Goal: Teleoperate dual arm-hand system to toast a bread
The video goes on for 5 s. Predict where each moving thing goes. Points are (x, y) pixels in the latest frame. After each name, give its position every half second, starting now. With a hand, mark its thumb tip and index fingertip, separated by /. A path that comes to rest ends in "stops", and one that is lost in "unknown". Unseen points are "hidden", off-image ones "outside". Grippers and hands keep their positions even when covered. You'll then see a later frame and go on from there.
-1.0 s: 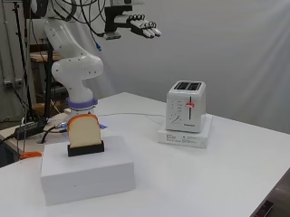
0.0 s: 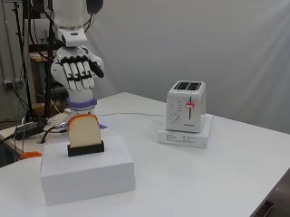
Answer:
slice of bread with orange crust: (85, 133) (86, 132) (88, 132) (89, 131) (188, 71) (207, 80) (201, 65) (201, 71) (198, 74) (197, 77) (196, 81)
white and black five-fingered robot hand: (102, 75)/(92, 87) (98, 89)/(92, 97) (94, 103)/(92, 107) (91, 117)/(92, 117) (182, 62)/(191, 60) (203, 73)/(213, 71) (196, 57)/(205, 56) (197, 62)/(205, 61) (196, 65)/(204, 63) (196, 68)/(203, 65) (198, 68)/(209, 69)

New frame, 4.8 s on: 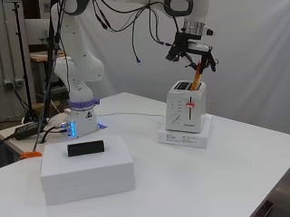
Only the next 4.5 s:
slice of bread with orange crust: (197, 79) (195, 84) (193, 87) (193, 87) hidden hidden hidden hidden hidden (193, 89)
white and black five-fingered robot hand: (197, 69)/(205, 67) (200, 67)/(216, 70) (203, 67)/(223, 73) (204, 79)/(223, 85) (201, 99)/(218, 106) (198, 104)/(217, 112) (198, 104)/(216, 112) (197, 104)/(216, 111) (195, 107)/(213, 117) (189, 115)/(203, 123)

